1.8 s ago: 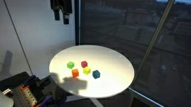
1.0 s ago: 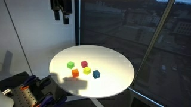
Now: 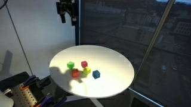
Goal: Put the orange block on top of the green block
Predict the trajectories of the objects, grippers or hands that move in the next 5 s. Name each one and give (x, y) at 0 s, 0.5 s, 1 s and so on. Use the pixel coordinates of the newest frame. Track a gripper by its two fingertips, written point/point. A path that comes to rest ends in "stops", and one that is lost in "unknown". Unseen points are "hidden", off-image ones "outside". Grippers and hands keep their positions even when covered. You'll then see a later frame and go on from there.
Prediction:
gripper: (73, 26)/(64, 24) (74, 33)/(67, 30) (75, 39)/(69, 36) (76, 46)/(71, 43) (75, 49)/(70, 45) (75, 49)/(70, 46) (75, 54)/(70, 50) (74, 58)/(70, 53) (73, 62)/(71, 57) (74, 66)/(72, 61) (75, 69)/(72, 64)

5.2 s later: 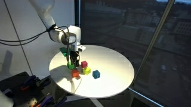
orange block: (75, 73) (75, 73) (75, 73) (75, 73) (75, 73) (75, 73) (76, 73) (75, 70) (74, 66) (73, 63) (71, 61)
gripper: (76, 70)/(72, 65) (76, 72)/(72, 67) (77, 72)/(74, 68) (78, 73)/(75, 68) (78, 75)/(75, 70) (78, 75)/(76, 72) (78, 75)/(76, 72) (79, 71)/(77, 69) (79, 68)/(76, 65) (77, 63)/(74, 61) (75, 61)/(71, 60)

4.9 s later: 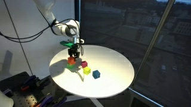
gripper: (75, 61)/(72, 60) (74, 61)/(70, 60) (74, 61)/(70, 60) (74, 60)/(70, 59) (73, 60)/(69, 60) (74, 61)/(70, 60) (75, 60)/(68, 59) (74, 60)/(67, 58) (72, 57)/(66, 55) (74, 53)/(68, 51) (75, 50)/(69, 47)

